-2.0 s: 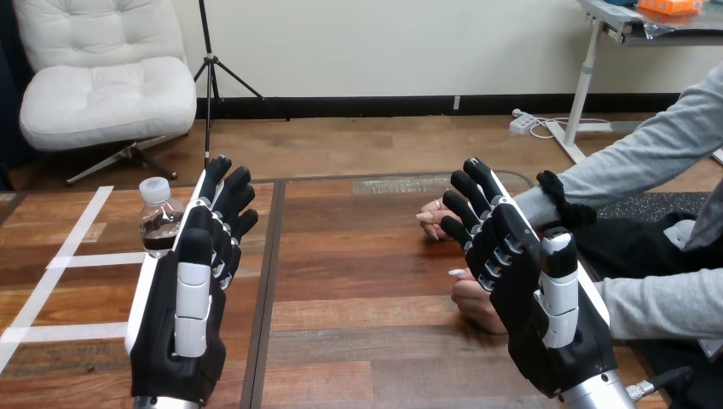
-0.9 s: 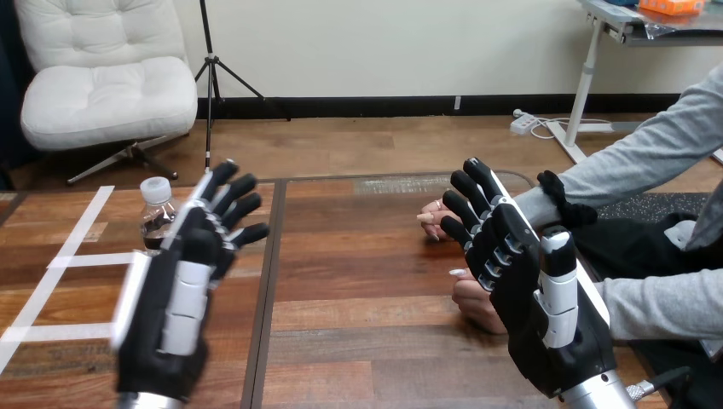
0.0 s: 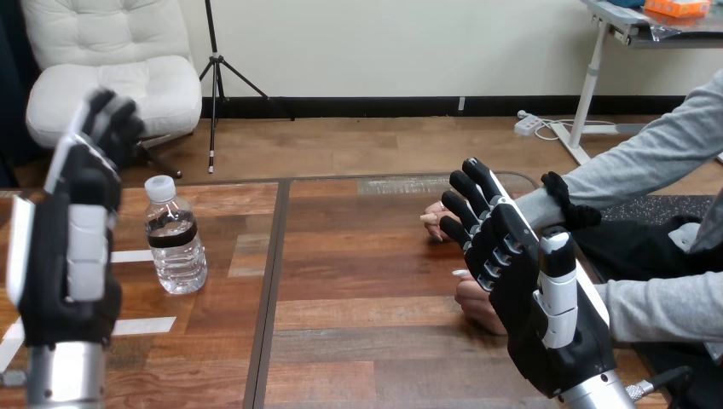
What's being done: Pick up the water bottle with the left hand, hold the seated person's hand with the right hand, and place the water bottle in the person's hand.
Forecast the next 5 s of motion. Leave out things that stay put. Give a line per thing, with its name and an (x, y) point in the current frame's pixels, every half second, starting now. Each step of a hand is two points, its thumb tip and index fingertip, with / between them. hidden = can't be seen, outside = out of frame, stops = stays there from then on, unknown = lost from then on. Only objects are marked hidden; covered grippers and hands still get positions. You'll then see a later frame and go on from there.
left robot hand: (93, 167)/(105, 92) (67, 154)/(75, 66) (52, 158)/(54, 75) (25, 165)/(23, 85) (36, 176)/(25, 108) (69, 192)/(20, 128) (129, 216)/(35, 141) (179, 239)/(49, 156) (185, 258)/(63, 176) (194, 262)/(82, 181) (206, 256)/(103, 180)

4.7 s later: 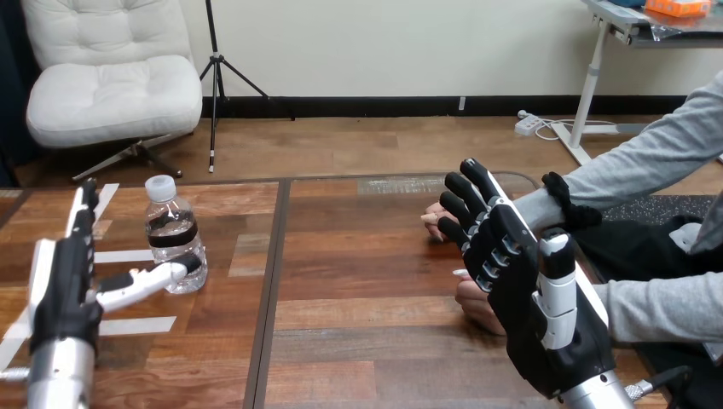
left robot hand: (198, 260)/(90, 180) (212, 254)/(112, 180) (225, 254)/(128, 187) (222, 242)/(121, 191) (213, 233)/(106, 191) (207, 225)/(92, 186) (206, 222)/(89, 182) (205, 217)/(88, 180) (204, 211)/(88, 177) (204, 205)/(87, 173) (204, 198)/(89, 166)

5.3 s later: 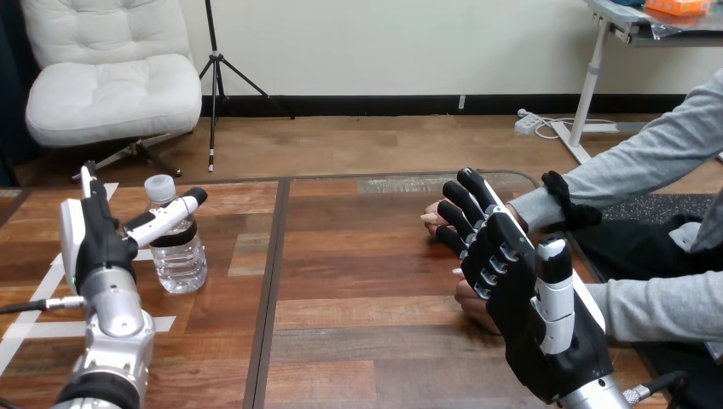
left robot hand: (204, 193)/(89, 163) (200, 190)/(85, 158) (203, 190)/(88, 154) (206, 190)/(93, 156) (205, 193)/(94, 162) (201, 192)/(92, 163) (205, 193)/(97, 163) (211, 197)/(107, 165) (214, 197)/(114, 164) (218, 196)/(122, 162) (223, 198)/(131, 161)

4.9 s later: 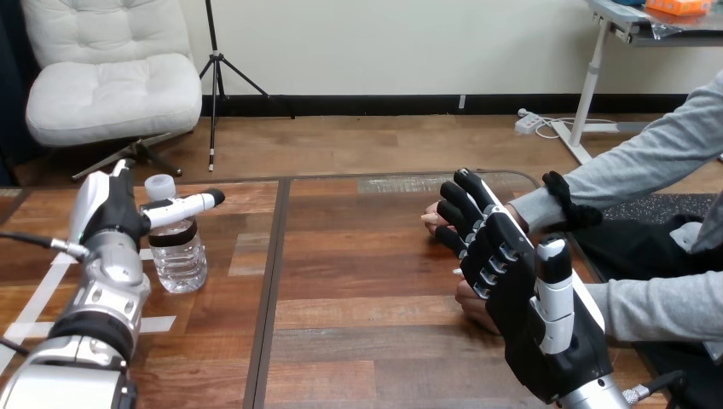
clear water bottle with white cap: (175, 235) (175, 235) (175, 235) (175, 235) (175, 235) (171, 234) (162, 233) stops
left robot hand: (223, 195)/(129, 160) (225, 207)/(140, 164) (229, 220)/(143, 174) (229, 225)/(146, 178) (225, 230)/(145, 183) (211, 227)/(140, 184) (195, 214)/(135, 176) (182, 201)/(135, 171) (180, 197)/(138, 171) (184, 200)/(138, 173) (193, 209)/(136, 174)

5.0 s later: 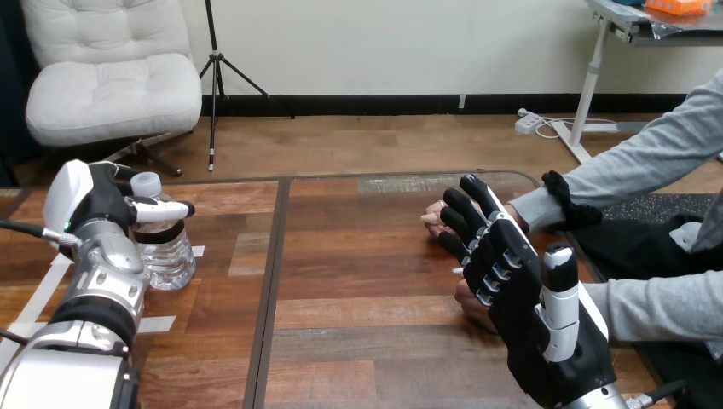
left robot hand: (193, 209)/(136, 174) (199, 221)/(131, 179) (203, 228)/(134, 185) (204, 235)/(135, 190) (203, 234)/(134, 189) (200, 225)/(131, 184) (197, 222)/(131, 185) (196, 222)/(129, 185) (195, 221)/(129, 183) (199, 214)/(133, 174) (201, 198)/(146, 162)
right robot hand: (559, 247)/(464, 176) (561, 250)/(464, 176) (563, 250)/(465, 176) (565, 249)/(466, 176) (568, 247)/(468, 175) (572, 245)/(470, 171) stops

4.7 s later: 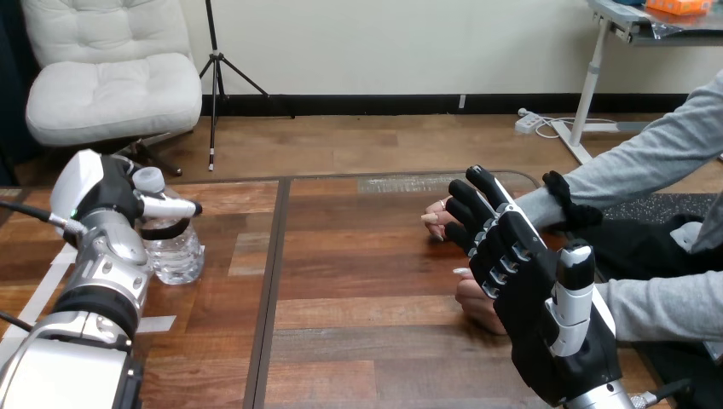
left robot hand: (201, 209)/(136, 168) (201, 191)/(153, 158) (199, 179)/(161, 153) (196, 181)/(158, 156) (199, 193)/(158, 166) (209, 212)/(156, 178) (219, 230)/(155, 191) (224, 230)/(157, 192) (229, 229)/(156, 186) (235, 229)/(153, 180) (238, 231)/(154, 183)

